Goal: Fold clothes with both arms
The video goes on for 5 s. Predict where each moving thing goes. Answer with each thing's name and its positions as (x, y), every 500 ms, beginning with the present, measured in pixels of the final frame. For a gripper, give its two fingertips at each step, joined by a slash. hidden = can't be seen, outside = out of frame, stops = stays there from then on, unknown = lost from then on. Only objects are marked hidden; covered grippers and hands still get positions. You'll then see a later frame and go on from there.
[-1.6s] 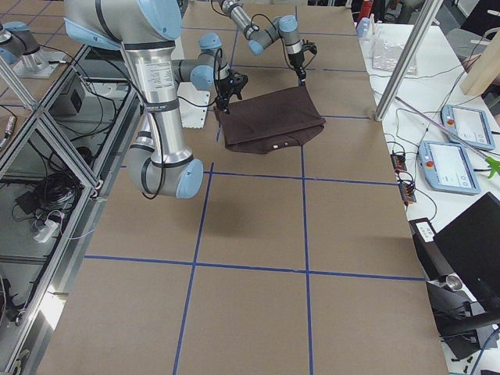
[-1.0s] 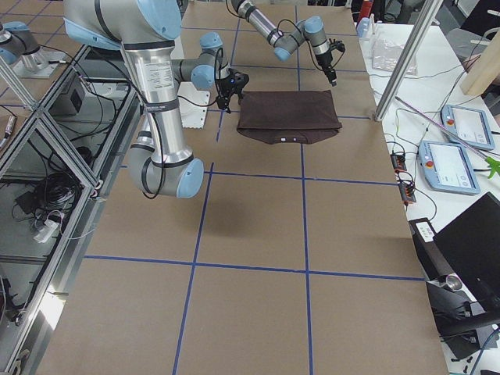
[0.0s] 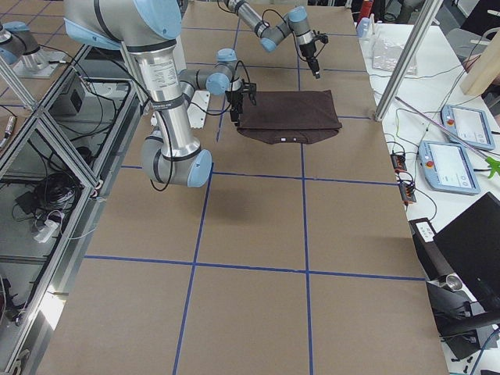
robot's right gripper: (240, 114)/(237, 126) (241, 121)/(240, 132) (242, 127)/(242, 138) (242, 133)/(242, 144) (239, 149)/(239, 162) (252, 130)/(252, 142) (269, 130)/(269, 142) (276, 137)/(276, 149) (267, 121)/(261, 133) (258, 123)/(249, 131) (255, 129)/(245, 138)

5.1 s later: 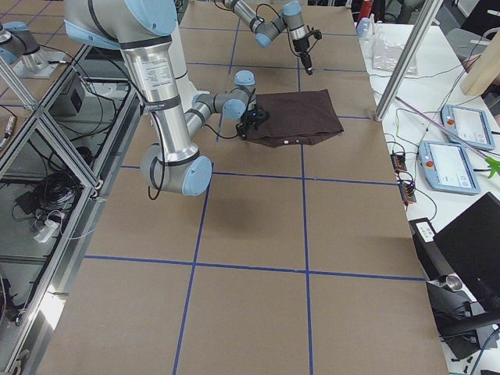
dark brown T-shirt: (290, 118) (290, 118) (290, 118) (290, 118) (288, 118) (279, 119) (276, 120) stops
robot's left gripper: (308, 73)/(310, 75) (308, 73)/(310, 75) (308, 73)/(310, 76) (308, 73)/(310, 76) (307, 72)/(309, 75) (289, 70)/(292, 71) (269, 76)/(272, 77) (239, 86)/(242, 88) (226, 91)/(229, 93) stops
robot's right gripper: (255, 130)/(245, 138) (254, 133)/(245, 139) (252, 133)/(246, 138) (250, 134)/(248, 135) (249, 132)/(248, 133) (234, 123)/(233, 124) (229, 122)/(229, 123) stops

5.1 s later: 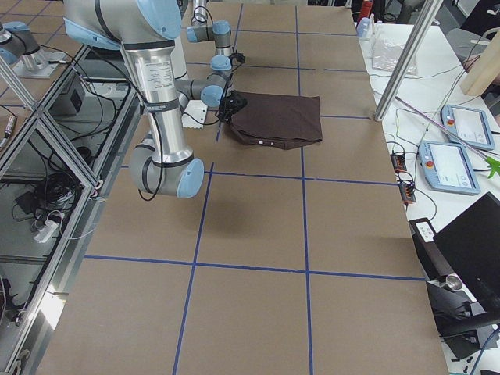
dark brown T-shirt: (274, 120) (273, 119) (272, 118) (274, 118) (280, 119) (285, 120) stops
robot's left gripper: (228, 93)/(228, 93) (224, 80)/(224, 80) (226, 70)/(226, 70) (258, 73)/(258, 73) (287, 82)/(287, 82) (318, 77)/(321, 81) (314, 63)/(317, 69) (317, 27)/(314, 34) (304, 3)/(299, 9) outside/(287, 0) outside
robot's right gripper: (229, 122)/(228, 122) (226, 118)/(225, 119) (230, 109)/(230, 110) (259, 109)/(258, 110) (285, 119)/(284, 119) (332, 122)/(327, 128) (339, 130)/(329, 144) (333, 184)/(332, 204) (312, 206)/(313, 232) (287, 215)/(286, 241) (283, 218)/(282, 243)

